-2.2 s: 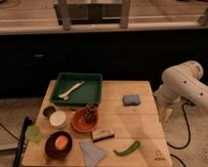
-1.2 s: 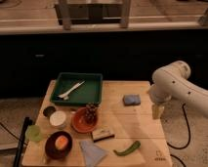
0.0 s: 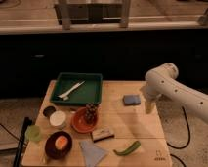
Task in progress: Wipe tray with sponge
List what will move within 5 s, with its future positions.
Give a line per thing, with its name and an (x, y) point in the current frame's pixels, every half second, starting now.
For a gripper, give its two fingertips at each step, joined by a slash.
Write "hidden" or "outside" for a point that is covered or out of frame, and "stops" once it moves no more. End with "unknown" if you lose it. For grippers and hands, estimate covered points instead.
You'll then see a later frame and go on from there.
robot's right gripper: (147, 113)/(140, 92) (146, 112)/(140, 92) (144, 111)/(139, 91) (142, 110)/(138, 91) (142, 110)/(138, 92) (141, 110)/(138, 93) (141, 111)/(138, 94) (140, 112)/(138, 95) (140, 112)/(137, 95) stops

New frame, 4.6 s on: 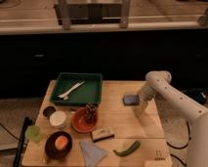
blue-grey sponge: (132, 100) (132, 100) (131, 100) (131, 100) (131, 101) (130, 101) (130, 101) (130, 103) (128, 101) (127, 100) (125, 99)
robot's right gripper: (139, 113)/(137, 96) (139, 113)/(137, 96) (139, 113)/(137, 97) (139, 114)/(137, 97) (138, 113)/(136, 96) (136, 113)/(133, 95) (133, 112)/(129, 96) (131, 108)/(130, 103) (131, 106)/(130, 105) (132, 103)/(132, 102) (132, 101)/(131, 100)

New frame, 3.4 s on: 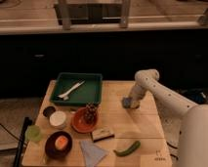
blue-grey sponge: (131, 103) (129, 102) (127, 100) (125, 99) (123, 98) (121, 97) (119, 95) (118, 94) (116, 93) (114, 92) (113, 91)
robot's right gripper: (131, 109)/(129, 101) (131, 106)/(130, 105) (132, 104)/(132, 103) (132, 102)/(132, 101) (130, 99)/(129, 98) (126, 97)/(126, 96) (123, 96)/(122, 95) (119, 95)/(119, 94) (116, 94)/(116, 93) (112, 92)/(112, 91) (109, 90)/(109, 89)

